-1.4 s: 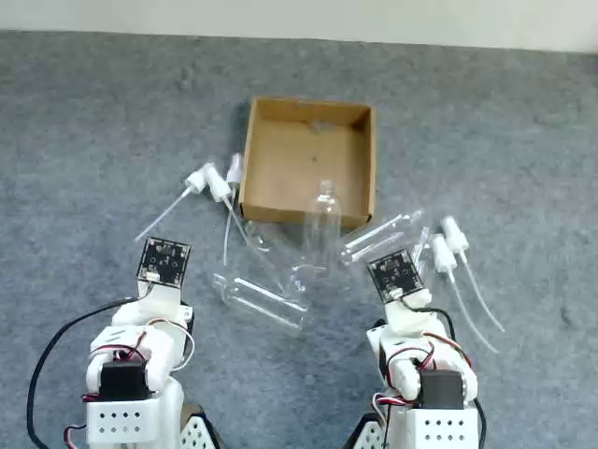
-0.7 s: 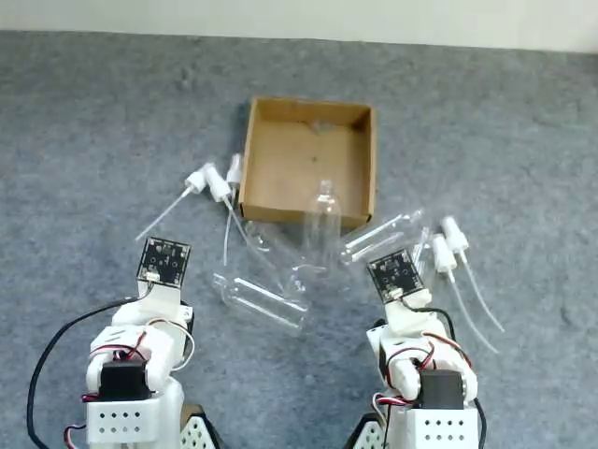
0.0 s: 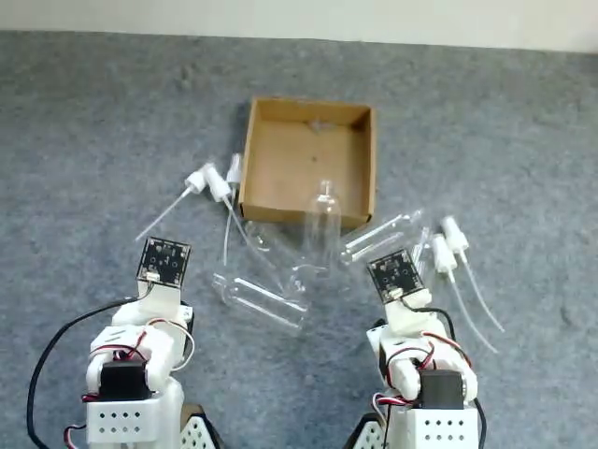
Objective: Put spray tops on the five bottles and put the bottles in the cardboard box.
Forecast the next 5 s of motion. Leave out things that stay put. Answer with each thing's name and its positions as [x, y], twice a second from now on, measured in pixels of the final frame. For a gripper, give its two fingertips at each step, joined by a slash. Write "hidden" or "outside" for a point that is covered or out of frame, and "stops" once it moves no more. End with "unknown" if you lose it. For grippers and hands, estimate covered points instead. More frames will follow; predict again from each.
white spray top with tube: [468, 267] [468, 267] [468, 267] [468, 267] [468, 267] [468, 267] [468, 267] [476, 265] [485, 263] [489, 262] hidden
right gripper: [390, 315]/[399, 312] [390, 315]/[399, 312] [390, 315]/[399, 312] [390, 315]/[399, 312] [390, 315]/[399, 312] [390, 315]/[399, 312] [390, 315]/[399, 312] [403, 303]/[415, 301] [419, 287]/[436, 286] [416, 255]/[443, 253] [404, 249]/[441, 247]

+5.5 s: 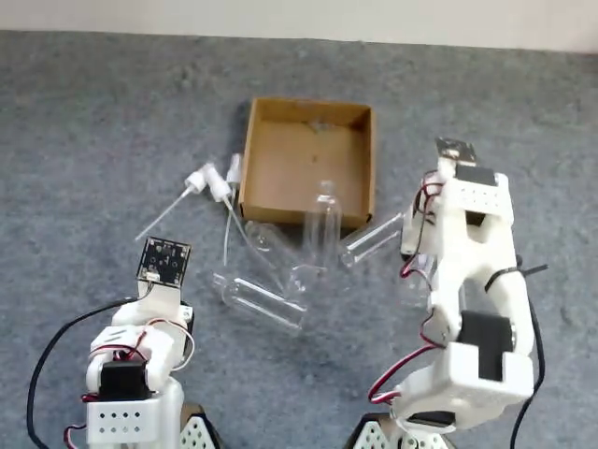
clear plastic bottle: [423, 268] hidden hidden hidden [542, 268] [550, 274] [551, 275] [551, 275] [550, 274] [546, 271] [543, 268]
white spray top with tube: [178, 197] [178, 197] [178, 197] [178, 197] [178, 197] [178, 197] [170, 198] [159, 199] [156, 215] [165, 254] [175, 294]
left gripper: [163, 301]/[172, 303] [163, 301]/[172, 303] [142, 287]/[156, 300] [121, 273]/[141, 296] [113, 247]/[137, 277] [155, 170]/[182, 194] [163, 163]/[186, 181] [163, 172]/[179, 185] [167, 193]/[180, 203] [176, 230]/[190, 241] [185, 268]/[200, 280]
right gripper: [407, 257]/[443, 261] [411, 259]/[445, 263] [452, 267]/[483, 271] [493, 275]/[521, 279] [526, 283]/[552, 286] [532, 290]/[558, 292] [534, 291]/[560, 293] [534, 291]/[560, 293] [533, 289]/[559, 292] [531, 285]/[558, 288] [530, 281]/[556, 285]

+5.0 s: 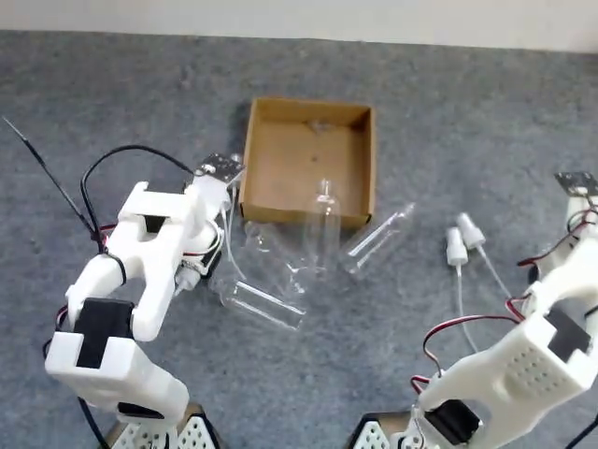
clear plastic bottle: [543, 268] [538, 261] [527, 251] [507, 238] [504, 238] hidden hidden [335, 199] [235, 275] [223, 290] [224, 285]
white spray top with tube: [175, 294] [175, 294] [175, 294] [175, 296] [175, 296] hidden hidden [136, 173] [122, 156] [147, 152] [149, 154]
left gripper: [185, 268]/[200, 280] [185, 268]/[200, 280] [185, 268]/[200, 280] [185, 268]/[200, 281] [185, 268]/[200, 281] [177, 236]/[193, 246] [163, 182]/[181, 187] [120, 126]/[153, 126] [83, 114]/[121, 107] [106, 110]/[141, 101] [108, 112]/[143, 103]
right gripper: [530, 281]/[556, 285] [524, 271]/[551, 276] [514, 258]/[541, 264] [496, 241]/[523, 247] [492, 242]/[519, 248] [489, 213]/[517, 219] [488, 165]/[519, 168] [321, 208]/[355, 194] [214, 282]/[245, 259] [203, 298]/[234, 273] [203, 293]/[234, 268]

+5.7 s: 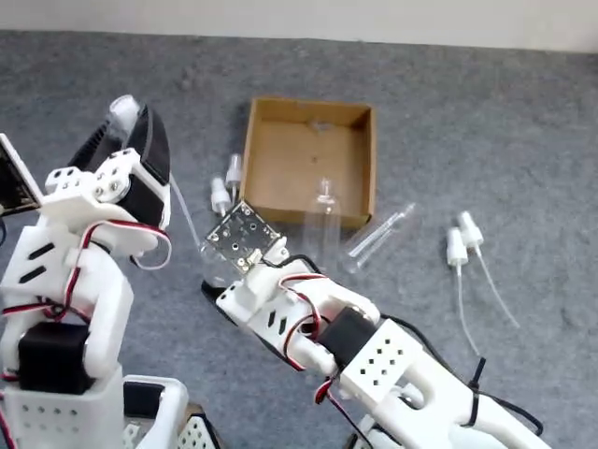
clear plastic bottle: [225, 277] [238, 266] [248, 255] [249, 249] [249, 249] [249, 248] [252, 249] [260, 237] [268, 194] [261, 159] [256, 165]
white spray top with tube: [152, 155] [191, 185] [218, 207] [225, 211] [226, 210] [224, 210] [234, 215] [247, 209] [262, 169] [255, 127] [249, 131]
left gripper: [111, 114]/[147, 105] [158, 150]/[191, 143] [189, 176]/[221, 172] [195, 181]/[226, 180] [196, 179]/[227, 178] [193, 179]/[225, 178] [206, 189]/[243, 193] [195, 196]/[241, 203] [180, 198]/[232, 209] [194, 199]/[253, 216] [199, 198]/[258, 212]
right gripper: [203, 284]/[235, 261] [214, 275]/[247, 252] [224, 262]/[258, 241] [227, 252]/[262, 232] [227, 250]/[262, 231] [226, 249]/[262, 231] [231, 249]/[266, 231] [237, 236]/[273, 220] [243, 193]/[282, 179] [237, 160]/[277, 147] [232, 167]/[272, 153]

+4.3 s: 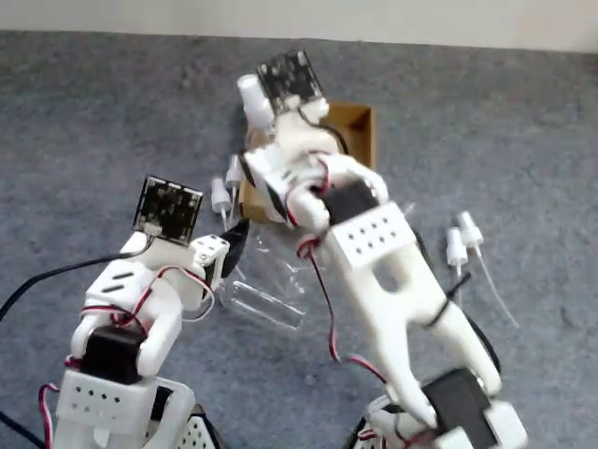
clear plastic bottle: [266, 153] [253, 167] [260, 161] [255, 147] [243, 153] [251, 146] [271, 119] [276, 104] [277, 106] hidden hidden
white spray top with tube: [261, 123] [246, 135] [254, 126] [251, 111] [242, 118] [251, 117] [273, 97] [276, 83] [276, 85] hidden hidden
left gripper: [190, 200]/[249, 220] [200, 198]/[261, 211] [199, 198]/[255, 213] [194, 197]/[256, 215] [197, 201]/[262, 220] [190, 201]/[252, 216] [171, 196]/[232, 204] [163, 195]/[224, 199] stops
right gripper: [242, 154]/[282, 142] [230, 169]/[269, 155] [235, 163]/[276, 150] [229, 147]/[272, 137] [217, 150]/[259, 141] [226, 141]/[266, 134] [250, 111]/[285, 109] [255, 96]/[289, 95] [255, 101]/[290, 99] [253, 104]/[297, 98] [260, 107]/[311, 96]

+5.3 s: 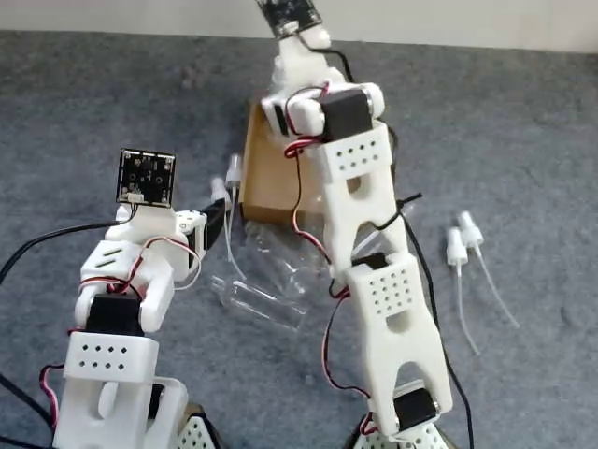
left gripper: [163, 195]/[224, 199] [152, 191]/[218, 197] [154, 210]/[215, 219] [108, 214]/[161, 210] [113, 228]/[163, 228] [118, 238]/[168, 244] [122, 245]/[172, 256] [122, 245]/[172, 256] [122, 245]/[172, 256] [116, 244]/[166, 254] [108, 243]/[158, 251]
right gripper: [266, 109]/[320, 94] [323, 115]/[376, 101] [369, 169]/[415, 150] [405, 177]/[452, 164] [450, 234]/[487, 228] [396, 223]/[435, 232] [353, 223]/[392, 245] [360, 234]/[391, 255] [391, 239]/[419, 256] [376, 237]/[406, 245] [348, 233]/[381, 233]

